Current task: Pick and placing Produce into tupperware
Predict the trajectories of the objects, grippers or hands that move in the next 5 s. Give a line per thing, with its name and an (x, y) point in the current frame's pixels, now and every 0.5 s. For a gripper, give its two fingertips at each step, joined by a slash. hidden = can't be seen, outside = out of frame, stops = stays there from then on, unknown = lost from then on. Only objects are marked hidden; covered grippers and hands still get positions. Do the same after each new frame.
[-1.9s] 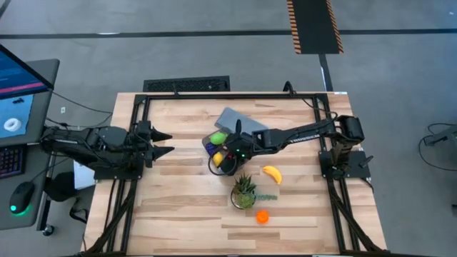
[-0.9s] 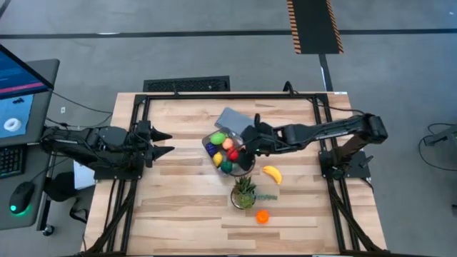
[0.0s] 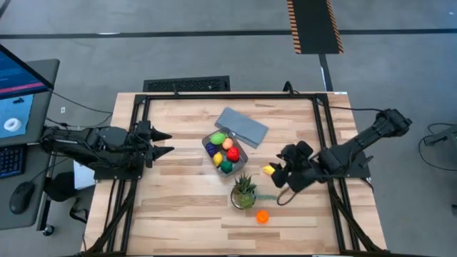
robot's right gripper: (270, 163)/(277, 155) (275, 173)/(282, 165) (278, 177)/(285, 170) (277, 177)/(284, 169) (273, 176)/(279, 168) (271, 174)/(277, 166) (271, 174)/(276, 165) (270, 176)/(275, 167) (270, 178)/(275, 169) (268, 181)/(272, 172) (269, 180)/(272, 172)

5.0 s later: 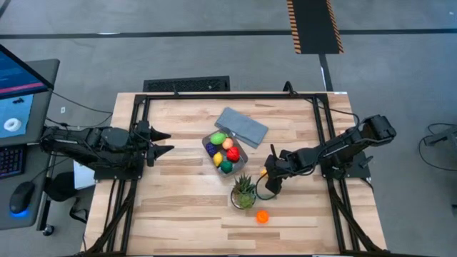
yellow toy banana bunch: (270, 175) (270, 175) (271, 175) (272, 175) (273, 171) (275, 168) (274, 164) (271, 158) (268, 154) (266, 151) (264, 147)
robot's right gripper: (269, 180)/(272, 172) (268, 179)/(272, 173) (270, 180)/(274, 173) (270, 181)/(274, 174) (271, 174)/(275, 167) (273, 170)/(277, 164) (272, 166)/(276, 161) (268, 160)/(271, 155) (265, 156)/(267, 150) (263, 152)/(265, 146) (262, 150)/(263, 143)

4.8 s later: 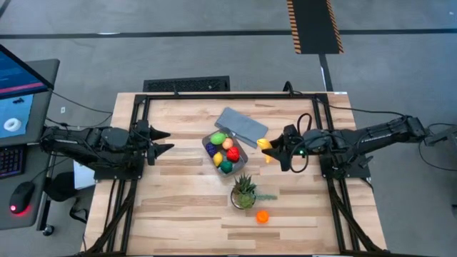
yellow toy banana bunch: (265, 148) (262, 145) (257, 144) (251, 144) (243, 145) (232, 147) (223, 150) stops
robot's right gripper: (262, 151)/(264, 144) (261, 147)/(262, 141) (254, 148)/(256, 142) (249, 146)/(250, 140) (242, 146)/(243, 140) (229, 148)/(231, 143) (220, 153)/(222, 148) (216, 156)/(217, 151) (218, 151)/(221, 146) stops

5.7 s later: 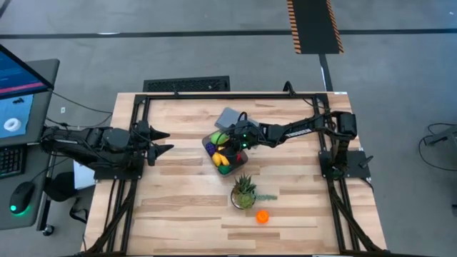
robot's left gripper: (170, 135)/(174, 145) (170, 135)/(174, 145) (170, 136)/(174, 145) (170, 136)/(174, 145) (170, 136)/(174, 145) (170, 136)/(174, 146) (171, 136)/(174, 146) (175, 139)/(179, 148) (181, 139)/(185, 149) (187, 146)/(189, 157) (203, 168)/(206, 178)
robot's right gripper: (218, 152)/(221, 146) (216, 151)/(220, 145) (218, 156)/(220, 149) (221, 153)/(224, 144) (230, 152)/(232, 143) (242, 150)/(245, 140) (260, 156)/(264, 146) (272, 177)/(276, 168) (275, 197)/(279, 189) (278, 211)/(282, 203) (283, 220)/(286, 209)

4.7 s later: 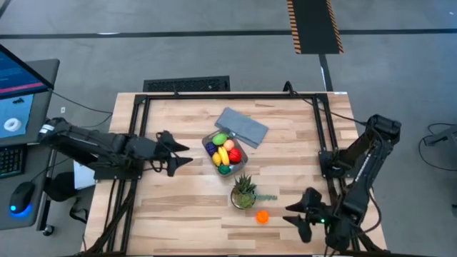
robot's left gripper: (189, 149)/(192, 159) (206, 179)/(208, 190) (189, 191)/(191, 203) (177, 188)/(180, 199) (176, 184)/(179, 196) (175, 182)/(177, 194) (175, 182)/(177, 193) (174, 179)/(177, 192) (173, 162)/(173, 174) (178, 155)/(175, 167) (175, 144)/(171, 156)
robot's right gripper: (283, 217)/(286, 207) (277, 222)/(280, 212) (270, 227)/(274, 217) (267, 223)/(271, 213) (266, 225)/(269, 214) (262, 220)/(265, 209) stops

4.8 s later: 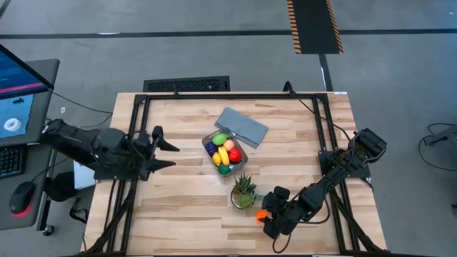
small toy orange: (262, 216) (262, 216) (262, 216) (259, 221) (258, 224) (258, 224) (261, 221) (260, 215) (259, 213) (261, 210) (264, 201)
robot's left gripper: (179, 151)/(176, 163) (171, 140)/(167, 152) (169, 138)/(166, 150) (163, 134)/(161, 146) (163, 134)/(161, 145) (163, 134)/(161, 145) (163, 134)/(161, 145) (163, 133)/(162, 144) (167, 139)/(167, 148) stops
robot's right gripper: (259, 220)/(263, 208) (261, 220)/(265, 208) (261, 220)/(264, 208) (259, 226)/(262, 214) (254, 230)/(257, 219) (255, 228)/(257, 220) (257, 226)/(260, 217) (255, 220)/(258, 211) (254, 217)/(257, 208) (256, 215)/(258, 206) (258, 206)/(260, 197)

